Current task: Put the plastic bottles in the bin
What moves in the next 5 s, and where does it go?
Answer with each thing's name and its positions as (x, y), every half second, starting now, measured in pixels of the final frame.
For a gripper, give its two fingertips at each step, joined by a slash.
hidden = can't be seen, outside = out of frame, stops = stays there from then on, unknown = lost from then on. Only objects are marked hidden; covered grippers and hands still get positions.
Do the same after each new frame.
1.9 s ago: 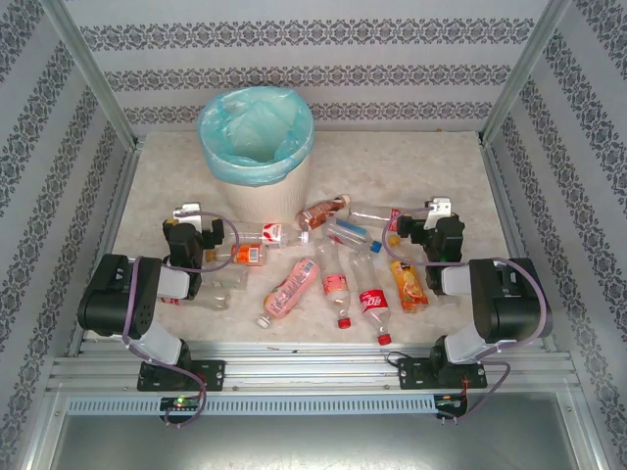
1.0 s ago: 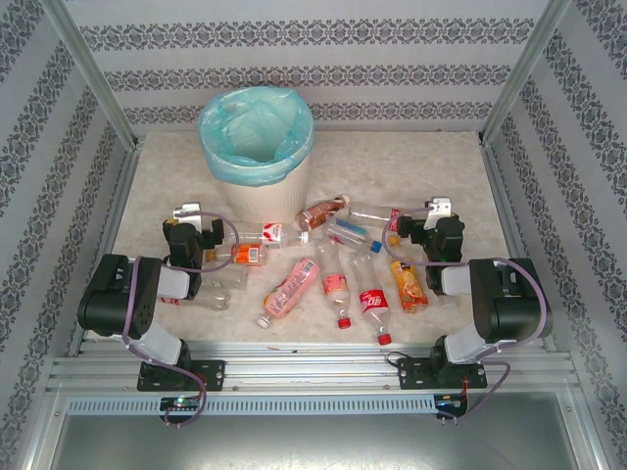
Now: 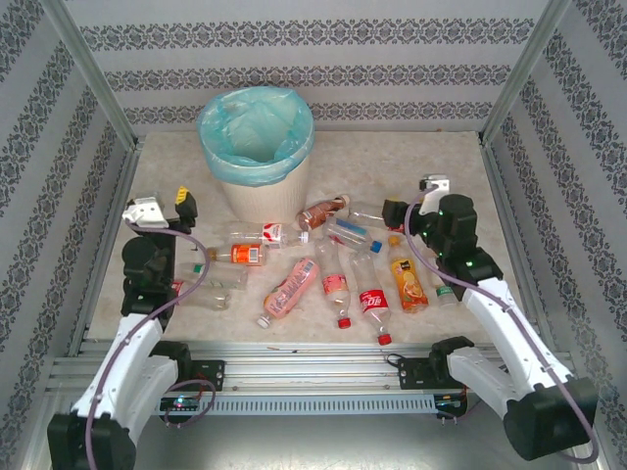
clear Coca-Cola bottle with red cap: (371, 296) (371, 296) (371, 296) (371, 296) (371, 296) (376, 292) (379, 274) (366, 251) (346, 230) (332, 223) (305, 182)
robot's left gripper: (149, 192)/(181, 188) (184, 165)/(214, 172) (223, 171)/(252, 187) (228, 171)/(258, 188) (231, 171)/(262, 188) (230, 170)/(261, 188) (231, 165)/(262, 183) (279, 163)/(300, 180) (323, 171)/(331, 193) (335, 179)/(339, 203) (328, 176)/(331, 190)
robot's right gripper: (389, 200)/(418, 198) (356, 261)/(384, 257) (356, 279)/(383, 276) (355, 285)/(380, 282) (357, 284)/(376, 282) (361, 277)/(377, 276) (366, 260)/(380, 258) (354, 223)/(366, 219) (331, 216)/(341, 206) (313, 223)/(321, 212) (314, 223)/(331, 200)

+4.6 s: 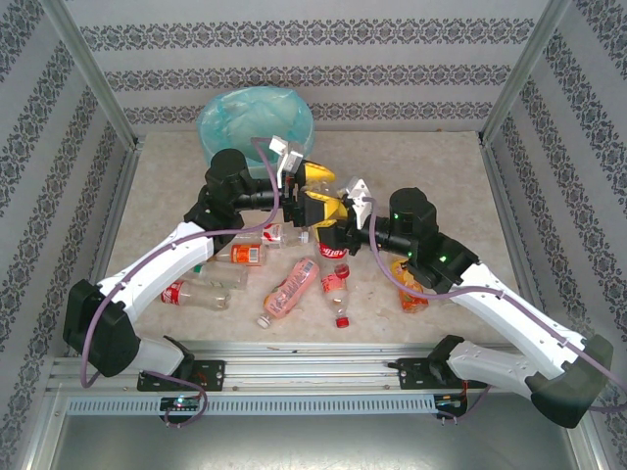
clear Coca-Cola bottle with red cap: (330, 224) (299, 171) (268, 118) (248, 89) (256, 106) (276, 135) (278, 154) hidden hidden hidden hidden
robot's left gripper: (335, 178)/(339, 202) (325, 171)/(330, 186) (268, 105)/(281, 116) (206, 39)/(226, 43) (237, 71)/(254, 74) (255, 77)/(278, 85) (257, 72)/(280, 80) (281, 81)/(306, 92) (314, 114)/(339, 133) (343, 150)/(366, 171) (339, 156)/(364, 174)
robot's right gripper: (313, 223)/(322, 211) (316, 223)/(337, 196) (343, 216)/(375, 188) (358, 210)/(395, 187) (355, 212)/(391, 190) (357, 216)/(392, 195) (363, 216)/(399, 197) (364, 191)/(401, 185) (377, 217)/(411, 214) (376, 238)/(406, 232) (378, 240)/(407, 235)

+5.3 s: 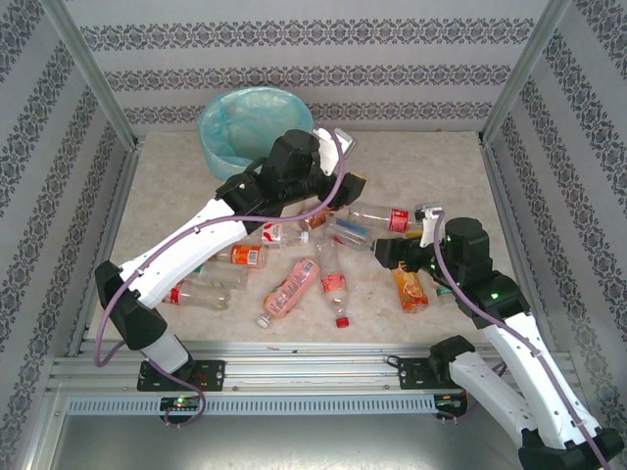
orange-label juice bottle: (407, 277) (407, 277) (407, 277) (407, 277) (406, 277) (403, 271) (392, 244) (375, 228) (368, 226) (360, 221) (354, 216)
robot's left gripper: (337, 161)/(361, 179) (332, 181)/(355, 200) (324, 196)/(346, 216) (336, 206)/(356, 227) (335, 208)/(356, 229) (335, 206)/(356, 226) (349, 166)/(371, 185) (362, 154)/(376, 164) (353, 161)/(362, 164) (342, 161)/(351, 165) (344, 167)/(351, 171)
robot's right gripper: (377, 241)/(405, 235) (376, 229)/(404, 226) (393, 248)/(423, 249) (391, 263)/(420, 266) (390, 277)/(417, 279) (392, 277)/(410, 278) (383, 245)/(399, 244) (363, 233)/(377, 228) (354, 232)/(366, 226) (349, 229)/(361, 224) (341, 223)/(353, 218)

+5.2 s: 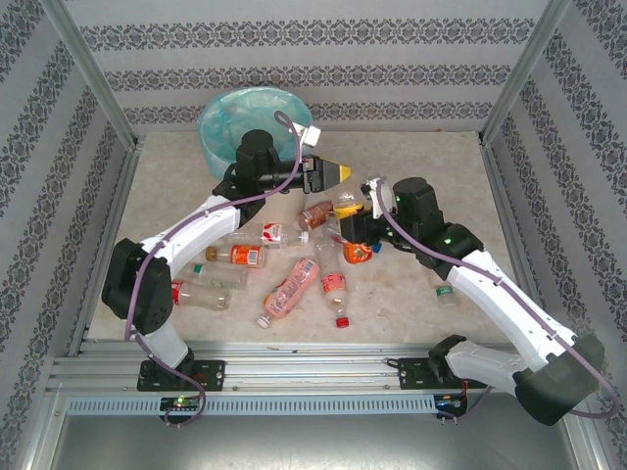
orange-label juice bottle: (351, 214) (348, 205) (312, 153) (244, 109) (245, 120) (248, 127) (264, 139) (280, 156) (281, 157) hidden hidden
robot's left gripper: (346, 169)/(349, 171) (341, 160)/(343, 162) (292, 106)/(298, 109) (207, 65)/(216, 66) (224, 78)/(232, 78) (230, 87)/(238, 88) (255, 99)/(262, 101) (254, 101)/(273, 107) (248, 99)/(267, 104) (281, 100)/(301, 112) (308, 140)/(327, 155)
robot's right gripper: (339, 223)/(351, 218) (337, 221)/(362, 209) (349, 202)/(382, 188) (347, 202)/(379, 188) (330, 202)/(360, 188) (326, 209)/(355, 193) (323, 213)/(351, 198) (316, 210)/(345, 194) (312, 206)/(341, 190) (372, 187)/(406, 190) (384, 198)/(404, 224)

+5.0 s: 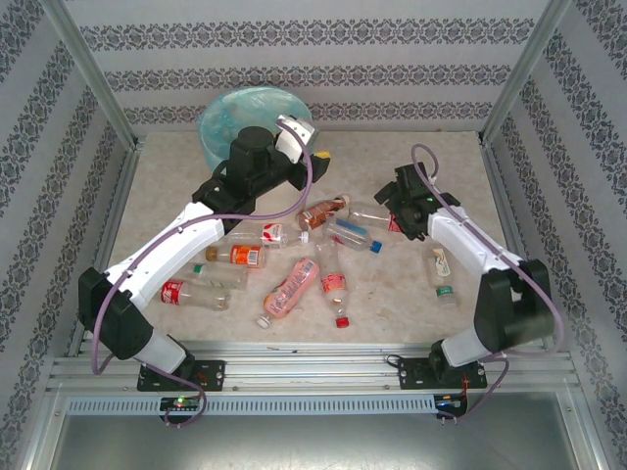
clear Coca-Cola bottle with red cap: (390, 218) (390, 218) (390, 221) (397, 202) (405, 182) (404, 168) (371, 180) (346, 197) (342, 196) (327, 165) (275, 99)
robot's left gripper: (309, 139)/(327, 154) (306, 154)/(324, 168) (304, 150)/(323, 166) (303, 150)/(322, 165) (304, 145)/(323, 161) (328, 122)/(346, 135) (345, 131)/(360, 143) (349, 137)/(358, 143) (344, 138)/(352, 143) (312, 105)/(322, 108) (222, 33)/(234, 33)
robot's right gripper: (385, 199)/(406, 223) (383, 204)/(392, 235) (379, 206)/(384, 232) (385, 205)/(389, 220) (400, 178)/(408, 190) (390, 179)/(402, 184) (359, 195)/(369, 192) (338, 213)/(346, 207) (329, 219)/(349, 204) (340, 208)/(368, 190) (350, 204)/(380, 186)

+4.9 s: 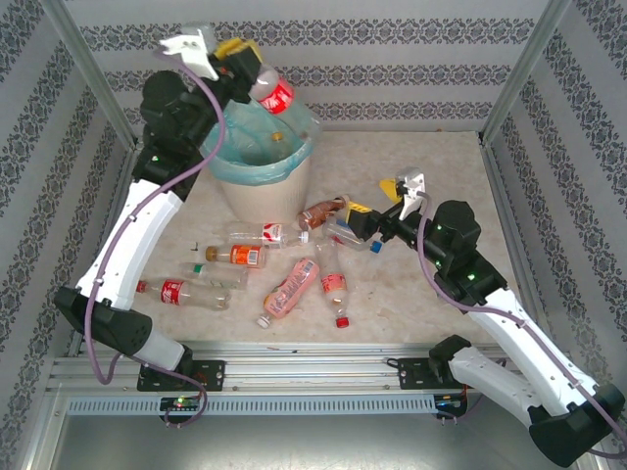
clear Coca-Cola bottle with red cap: (280, 101) (254, 91) (267, 119) (263, 127) (259, 135) (255, 143) (254, 140) (254, 138) stops
robot's left gripper: (240, 43)/(252, 44) (217, 37)/(230, 38) (245, 67)/(256, 69) (251, 77)/(262, 80) (249, 81)/(260, 84) (244, 96)/(255, 98) (239, 98)/(264, 103) (226, 78)/(247, 81) (244, 82)/(249, 83) (244, 91)/(256, 93) (229, 88)/(253, 92)
robot's right gripper: (348, 203)/(378, 185) (348, 205)/(378, 188) (349, 206)/(379, 188) (345, 206)/(375, 189) (345, 207)/(374, 190) (342, 208)/(372, 191) (339, 201)/(369, 185) (342, 194)/(374, 183) (341, 192)/(373, 183) (343, 194)/(375, 186) (364, 214)/(396, 210)

